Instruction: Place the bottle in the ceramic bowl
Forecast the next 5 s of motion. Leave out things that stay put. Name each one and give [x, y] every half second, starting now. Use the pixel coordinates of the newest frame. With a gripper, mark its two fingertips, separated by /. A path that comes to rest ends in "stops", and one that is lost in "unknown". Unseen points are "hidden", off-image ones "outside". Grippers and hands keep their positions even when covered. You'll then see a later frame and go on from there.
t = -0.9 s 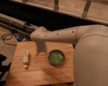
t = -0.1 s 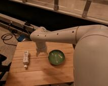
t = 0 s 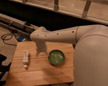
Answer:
robot's right gripper: [38, 56]/[48, 55] [38, 56]/[48, 55] [38, 56]/[48, 55] [38, 56]/[48, 55] [30, 54]/[40, 52] [24, 54]/[34, 51] [24, 55]/[35, 51] [22, 56]/[32, 52] [19, 57]/[29, 53] [19, 58]/[28, 54] [22, 59]/[31, 55]

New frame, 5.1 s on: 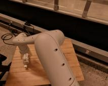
white bottle: [26, 59] [26, 59] [26, 59] [26, 59] [26, 59] [26, 57] [26, 52] [35, 47] [45, 46] [53, 47] [56, 49]
robot's right gripper: [22, 59]/[31, 55] [23, 59]/[33, 56] [22, 60]/[32, 56] [21, 62]/[30, 58] [25, 61]/[29, 59] [27, 58]/[27, 58] [26, 51]/[27, 51] [34, 45]/[35, 45] [45, 44]/[46, 43] [55, 45]/[55, 45] [60, 49]/[60, 49]

